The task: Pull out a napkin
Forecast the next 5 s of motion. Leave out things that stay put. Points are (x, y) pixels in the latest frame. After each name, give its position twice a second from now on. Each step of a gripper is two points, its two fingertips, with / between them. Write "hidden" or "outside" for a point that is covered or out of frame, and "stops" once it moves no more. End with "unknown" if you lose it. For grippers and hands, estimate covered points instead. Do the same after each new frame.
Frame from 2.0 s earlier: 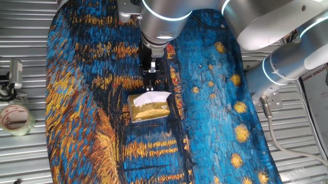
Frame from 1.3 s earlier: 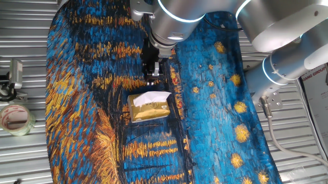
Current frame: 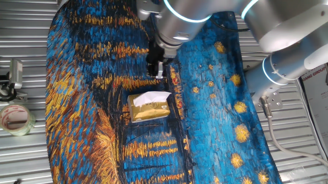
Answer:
gripper: (149, 73)/(149, 73) (148, 74)/(148, 74) (149, 80)/(149, 80) (149, 82)/(149, 82) (149, 83)/(149, 83) (150, 83)/(150, 83) (149, 83)/(149, 83) (149, 85)/(149, 83) (149, 87)/(149, 81) (147, 89)/(147, 83) (146, 90)/(146, 84)

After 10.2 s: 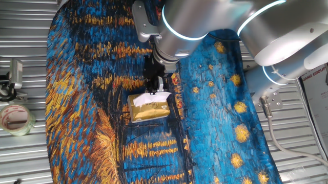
gripper: (148, 90)/(146, 85) (148, 94)/(146, 89) (148, 95)/(147, 90) (148, 96)/(147, 90) (148, 96)/(147, 91) (148, 94)/(148, 94) stops

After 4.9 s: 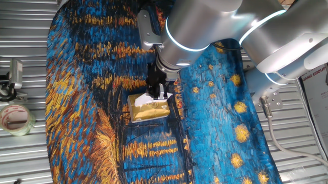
gripper: (149, 93)/(149, 93) (150, 93)/(150, 93) (150, 92)/(150, 92) (151, 92)/(151, 92) (152, 92)/(152, 92) (153, 92)/(153, 92) (154, 91)/(154, 91) (156, 91)/(156, 91) stops

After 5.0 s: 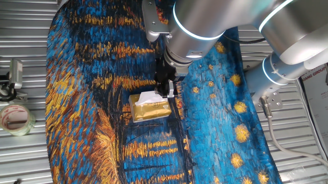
white paper napkin: (153, 97) (153, 96) (153, 96) (153, 95) (154, 95) (154, 94) (155, 93) (156, 92) (158, 91) (161, 91) (161, 90)
gripper: (158, 91)/(158, 91) (158, 91)/(158, 91) (159, 89)/(159, 89) (159, 87)/(159, 87) (159, 87)/(159, 87) (160, 85)/(160, 85) (160, 84)/(160, 84) (162, 82)/(162, 82) stops

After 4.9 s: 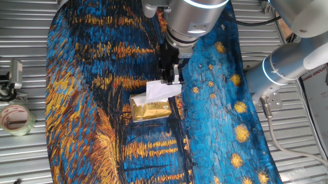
white paper napkin: (161, 90) (161, 90) (159, 91) (158, 92) (157, 94) (157, 97) (156, 96) (156, 91) (156, 86) (157, 82) (157, 78)
gripper: (164, 80)/(164, 80) (164, 81)/(164, 81) (163, 81)/(163, 81) (161, 83)/(161, 83) (157, 86)/(157, 86) (153, 88)/(153, 88) (152, 85)/(152, 85) (153, 78)/(153, 78) (156, 70)/(156, 70) (157, 62)/(157, 62) (158, 56)/(158, 56)

